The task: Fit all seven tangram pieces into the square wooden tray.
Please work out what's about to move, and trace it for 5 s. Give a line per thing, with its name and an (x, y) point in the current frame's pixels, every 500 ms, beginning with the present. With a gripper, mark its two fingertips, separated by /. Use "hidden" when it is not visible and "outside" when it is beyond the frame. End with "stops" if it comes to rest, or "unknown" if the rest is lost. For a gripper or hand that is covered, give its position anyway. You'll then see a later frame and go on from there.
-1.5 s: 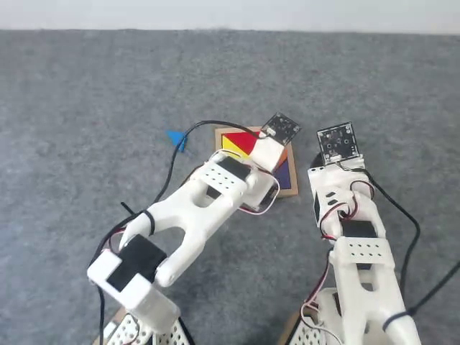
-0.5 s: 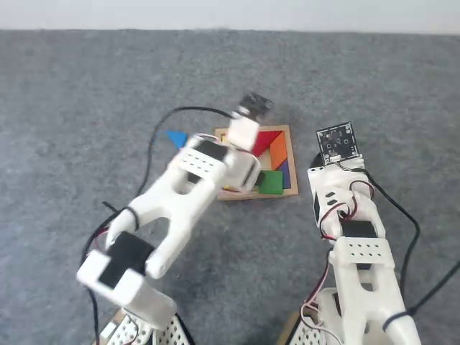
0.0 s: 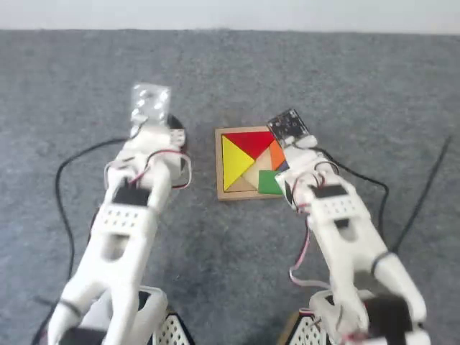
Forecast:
green square piece: (270, 182) (267, 182) (263, 183) (260, 182) (258, 177) stops
left gripper: (166, 119)/(173, 116) (169, 122)/(175, 120) (171, 125)/(176, 124) (173, 126)/(178, 126) (173, 126)/(178, 126) (173, 126)/(178, 126) (172, 124)/(177, 124) (168, 121)/(174, 119) (164, 123)/(172, 120) (160, 131)/(169, 129) (158, 135)/(167, 132)
right gripper: (285, 171)/(290, 168) (280, 174)/(284, 171) (275, 178)/(279, 174) (272, 178)/(277, 175) (277, 169)/(281, 166) (277, 162)/(282, 159) (272, 165)/(276, 162) (266, 178)/(270, 175) (265, 185)/(269, 182) (270, 186)/(274, 182) (270, 186)/(275, 183)

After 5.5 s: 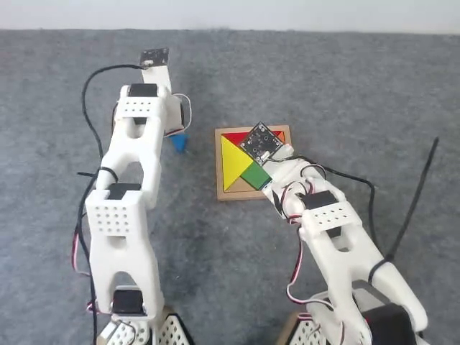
small blue triangle piece: (178, 139) (178, 139) (178, 139) (179, 146) (184, 158) (188, 171) (188, 175) (188, 175) (189, 174) (194, 169) (197, 167)
left gripper: (161, 137)/(170, 136) (165, 142)/(173, 142) (161, 129)/(170, 129) (163, 139)/(171, 140) (165, 155)/(173, 157) (164, 167)/(172, 171) (158, 160)/(169, 168) (169, 164)/(180, 185) (180, 166)/(189, 192) (186, 161)/(191, 179) (186, 158)/(192, 174)

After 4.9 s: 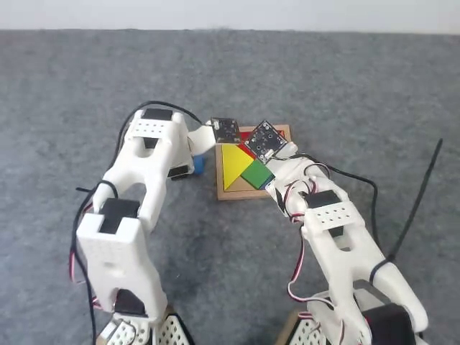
small blue triangle piece: (196, 166) (198, 169) (201, 173) (204, 178) hidden hidden hidden hidden (262, 139) hidden hidden
left gripper: (186, 158)/(191, 174) (185, 158)/(195, 172) (185, 160)/(199, 172) (193, 167)/(207, 182) (198, 175)/(212, 191) (200, 177)/(214, 192) (199, 175)/(211, 188) (194, 159)/(205, 169) (227, 145)/(241, 150) (261, 148)/(276, 151) (273, 155)/(288, 158)
right gripper: (273, 185)/(277, 182) (273, 185)/(277, 182) (273, 185)/(277, 182) (273, 185)/(277, 182) (273, 185)/(277, 182) (273, 185)/(277, 182) (273, 185)/(277, 182) (281, 178)/(286, 175) (321, 154)/(326, 152) (344, 141)/(349, 140) (344, 141)/(349, 140)

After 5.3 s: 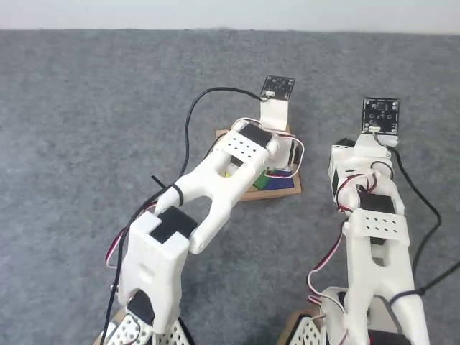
small blue triangle piece: hidden hidden hidden (293, 159) hidden hidden hidden (289, 166) (290, 168) (292, 173) (295, 183)
left gripper: (277, 156)/(293, 159) (243, 158)/(258, 162) (209, 160)/(223, 165) (175, 162)/(188, 168) stops
right gripper: (344, 141)/(349, 140) (334, 144)/(340, 143) (324, 146)/(332, 145) (315, 149)/(323, 148) (287, 162)/(300, 160) (285, 160)/(300, 157) (284, 161)/(299, 158) (282, 160)/(297, 157) (284, 160)/(298, 157) (288, 162)/(301, 160) (294, 165)/(308, 163)

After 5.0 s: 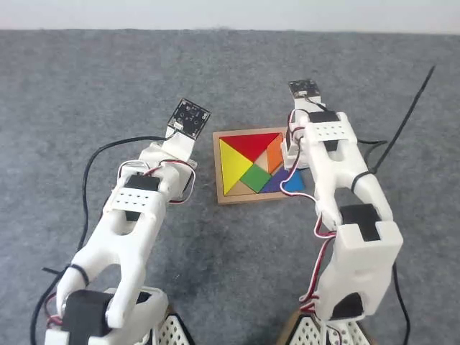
right gripper: (294, 165)/(308, 163) (311, 157)/(325, 155) (307, 178)/(321, 171) (295, 186)/(311, 177) (296, 186)/(311, 178) (292, 187)/(306, 179) (288, 188)/(302, 180) (294, 188)/(307, 180) (297, 186)/(309, 178) (298, 175)/(311, 168) (261, 161)/(274, 155)

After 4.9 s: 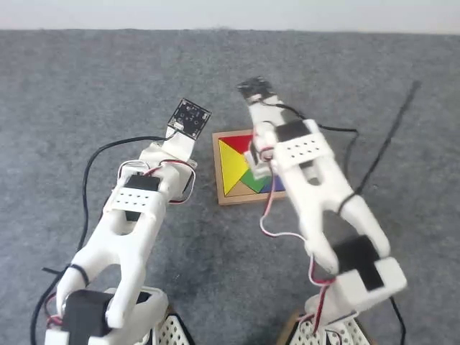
small blue triangle piece: hidden hidden hidden hidden (274, 160) (274, 160) (269, 162) (264, 161) stops
left gripper: (176, 164)/(189, 170) (176, 164)/(189, 170) (176, 164)/(189, 170) (177, 165)/(190, 171) (178, 166)/(191, 172) (178, 166)/(192, 172) (178, 166)/(192, 172) (174, 169)/(188, 175) (183, 169)/(200, 176) (212, 166)/(231, 175) (235, 145)/(256, 153)
right gripper: (262, 160)/(275, 154) (259, 164)/(272, 159) (259, 165)/(272, 159) (263, 160)/(278, 155) (269, 155)/(284, 151) (277, 151)/(290, 147) (279, 154)/(288, 152) (275, 159)/(282, 156) (307, 145)/(314, 144) (315, 136)/(322, 134) (335, 128)/(341, 127)

